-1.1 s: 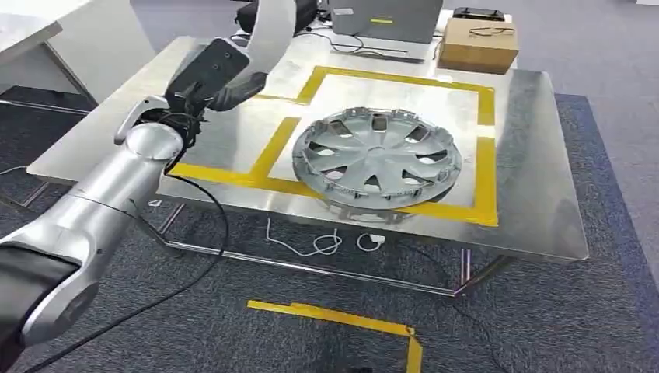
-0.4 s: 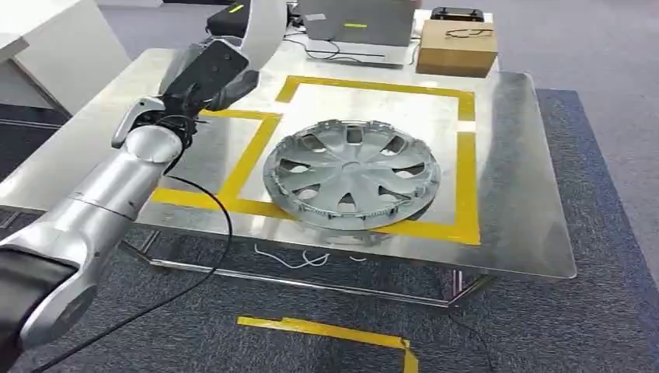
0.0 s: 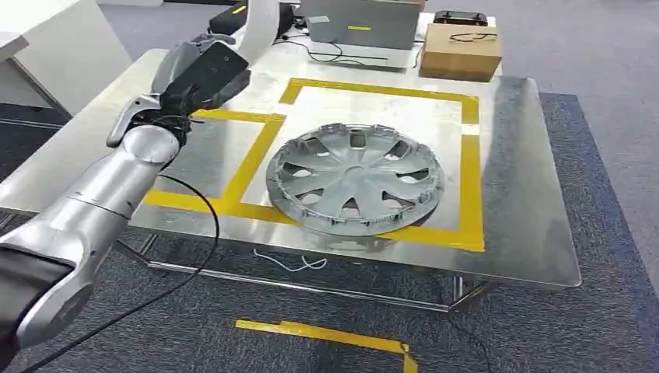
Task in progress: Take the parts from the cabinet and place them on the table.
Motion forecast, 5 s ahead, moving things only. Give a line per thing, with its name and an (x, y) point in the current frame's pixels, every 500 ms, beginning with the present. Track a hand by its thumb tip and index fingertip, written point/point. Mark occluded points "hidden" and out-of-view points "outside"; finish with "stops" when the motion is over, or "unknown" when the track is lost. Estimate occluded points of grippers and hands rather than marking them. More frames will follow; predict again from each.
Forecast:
white curved plastic part: (252, 28) (215, 31) (167, 34) (149, 46) (150, 56) (178, 74) (213, 95) (248, 116) (261, 115) (267, 105) (270, 98)
left robot hand: (245, 74)/(218, 37) (211, 76)/(184, 43) (166, 78)/(141, 38) (147, 91)/(124, 57) (153, 93)/(124, 60) (144, 92)/(114, 54) (129, 91)/(100, 47) (114, 91)/(87, 41) (74, 82)/(42, 42) (41, 86)/(7, 57) (33, 101)/(2, 78)

